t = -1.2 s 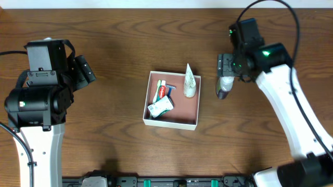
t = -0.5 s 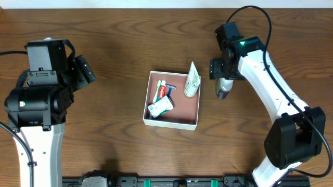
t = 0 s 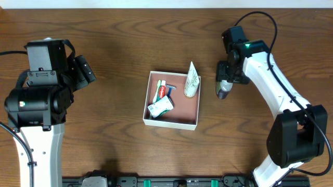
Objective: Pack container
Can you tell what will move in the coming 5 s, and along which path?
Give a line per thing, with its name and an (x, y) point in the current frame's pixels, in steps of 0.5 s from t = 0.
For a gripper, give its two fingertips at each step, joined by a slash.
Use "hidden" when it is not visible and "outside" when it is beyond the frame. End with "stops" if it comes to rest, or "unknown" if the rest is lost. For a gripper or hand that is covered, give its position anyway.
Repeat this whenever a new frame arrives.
clear pump bottle with purple liquid: (225, 84) (226, 84) (226, 86) (205, 101) (188, 104) (189, 104) (186, 103) stops
robot's right gripper: (221, 78)/(237, 80) (223, 78)/(232, 79) (229, 80)/(239, 80) (201, 96)/(211, 95) (183, 98)/(193, 97) (186, 99)/(196, 99) (180, 96)/(198, 96) (192, 88)/(222, 82) (228, 86)/(264, 82) (240, 81)/(277, 79) (252, 97)/(282, 101)

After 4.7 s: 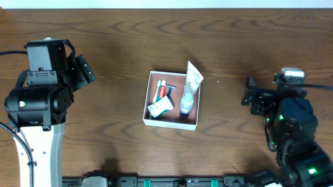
robot's left gripper: (48, 81)/(80, 67) (48, 81)/(80, 67) (48, 81)/(81, 67) (48, 81)/(80, 67) (48, 81)/(80, 67) (40, 103)/(71, 86) (73, 133)/(98, 121) (77, 133)/(101, 122) stops
robot's right gripper: (249, 78)/(283, 81) (253, 105)/(281, 110) (248, 112)/(274, 116) stops

